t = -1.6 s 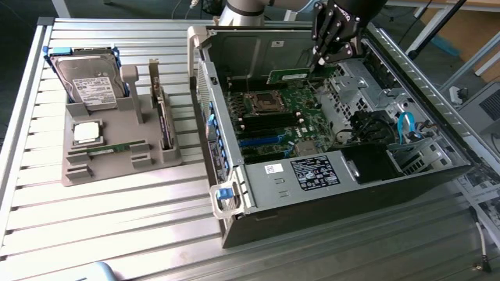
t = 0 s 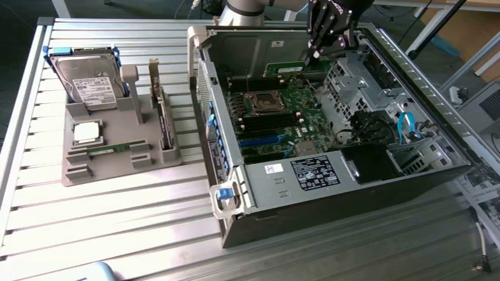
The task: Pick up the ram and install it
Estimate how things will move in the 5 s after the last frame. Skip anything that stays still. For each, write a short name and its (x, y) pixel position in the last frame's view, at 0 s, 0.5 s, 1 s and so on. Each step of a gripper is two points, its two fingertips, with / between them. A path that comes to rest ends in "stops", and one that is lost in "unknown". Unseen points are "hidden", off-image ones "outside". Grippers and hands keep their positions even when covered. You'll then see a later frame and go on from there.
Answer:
green RAM stick: (297, 68) (297, 69) (296, 69) (296, 70) (296, 71) (295, 73) (295, 74) (294, 76) (293, 78) stops
black robot gripper: (307, 66)/(306, 63) (307, 66)/(306, 64) (306, 67)/(305, 65) (306, 68)/(305, 66) (305, 69)/(305, 66) (305, 70)/(304, 68) (304, 72)/(303, 70) (303, 74)/(303, 71) (303, 76)/(302, 73) stops

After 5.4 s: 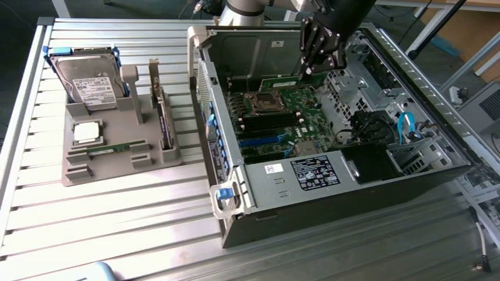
green RAM stick: (292, 82) (291, 83) (291, 85) (290, 86) (289, 87) (289, 87) (289, 87) (289, 87) (289, 87) (286, 88) (285, 89)
black robot gripper: (301, 80)/(300, 77) (300, 81)/(299, 78) (299, 82)/(299, 80) (298, 84)/(298, 81) (298, 85)/(297, 83) (298, 85)/(297, 83) (298, 86)/(297, 83) (298, 86)/(297, 84) (298, 86)/(297, 84) (295, 86)/(294, 84) (293, 87)/(293, 85)

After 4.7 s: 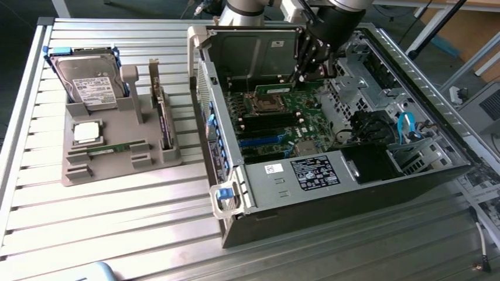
green RAM stick: (285, 88) (285, 89) (284, 90) (283, 92) (282, 94) (281, 96) (280, 98) (280, 99) (279, 100) stops
black robot gripper: (294, 87)/(293, 84) (293, 88)/(292, 85) (292, 89)/(292, 86) (291, 91)/(291, 88) (290, 93)/(289, 90) (289, 94)/(288, 92) (289, 96)/(288, 93) (288, 97)/(288, 95) (288, 99)/(287, 96) stops

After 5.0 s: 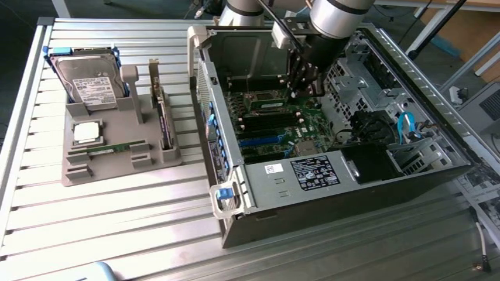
green RAM stick: (278, 103) (278, 104) (277, 105) (277, 107) (276, 108) (276, 110) (275, 111) stops
black robot gripper: (287, 101)/(286, 99) (286, 103)/(285, 100) (286, 104)/(285, 102) (285, 105)/(284, 103) (284, 107)/(284, 104) (284, 108)/(283, 106) (283, 109)/(282, 107) stops

